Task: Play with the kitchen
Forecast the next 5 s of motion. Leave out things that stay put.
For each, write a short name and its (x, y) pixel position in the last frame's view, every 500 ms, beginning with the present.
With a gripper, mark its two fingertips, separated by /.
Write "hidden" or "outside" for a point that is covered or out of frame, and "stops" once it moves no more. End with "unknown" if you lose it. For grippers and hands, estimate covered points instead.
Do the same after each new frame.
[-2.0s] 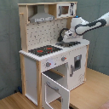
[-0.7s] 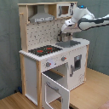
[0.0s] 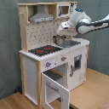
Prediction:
small steel pot: (59, 40) (56, 40) (53, 40) (51, 40) (49, 40) (48, 41) (48, 43) (46, 44) (44, 43) (41, 43) (39, 45)
gripper: (64, 38)/(64, 38) (61, 38)/(61, 38) (59, 39)/(59, 39) (57, 39)/(57, 39) (55, 40)/(55, 40) (54, 41)/(54, 41) (52, 42)/(52, 42) (50, 43)/(50, 43) (48, 43)/(48, 43) (47, 42)/(47, 42) (45, 45)/(45, 45)

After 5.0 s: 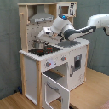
small steel pot: (39, 45) (37, 46) (36, 47) (36, 48) stops
gripper: (45, 45)/(45, 45) (43, 46)/(43, 46) (42, 46)/(42, 46) (38, 45)/(46, 48) (38, 42)/(47, 45) (41, 40)/(50, 42) (45, 39)/(54, 40) (50, 37)/(59, 38) (55, 36)/(65, 37) (60, 38)/(70, 38) (65, 39)/(76, 39)

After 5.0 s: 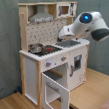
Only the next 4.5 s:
gripper: (65, 39)/(76, 39) (71, 42)/(82, 42) (77, 47)/(88, 47) (81, 52)/(92, 52) (86, 56)/(97, 56) (93, 57)/(104, 57) (95, 61)/(106, 61) (93, 65)/(102, 64) (88, 66)/(97, 65) (84, 68)/(92, 66)

